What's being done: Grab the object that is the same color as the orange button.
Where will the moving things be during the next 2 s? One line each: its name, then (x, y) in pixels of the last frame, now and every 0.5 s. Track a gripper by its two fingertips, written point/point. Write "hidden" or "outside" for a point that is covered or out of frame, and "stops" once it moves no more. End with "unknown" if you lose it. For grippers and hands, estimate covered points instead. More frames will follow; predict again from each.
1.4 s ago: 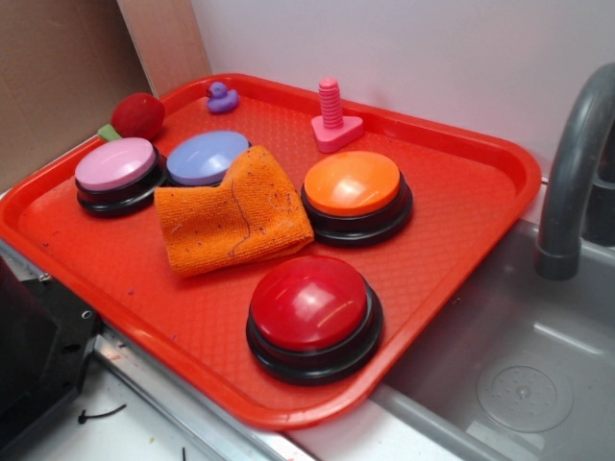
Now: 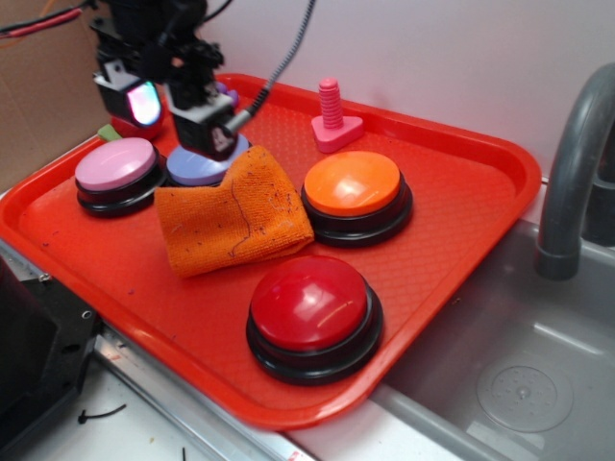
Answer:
orange cloth: (234, 218) (233, 219) (235, 223) (239, 224) (231, 205)
robot's right gripper: (158, 136)/(219, 161) (185, 203)/(242, 236) (197, 234)/(253, 265) (210, 241)/(248, 261) (205, 212)/(229, 223)

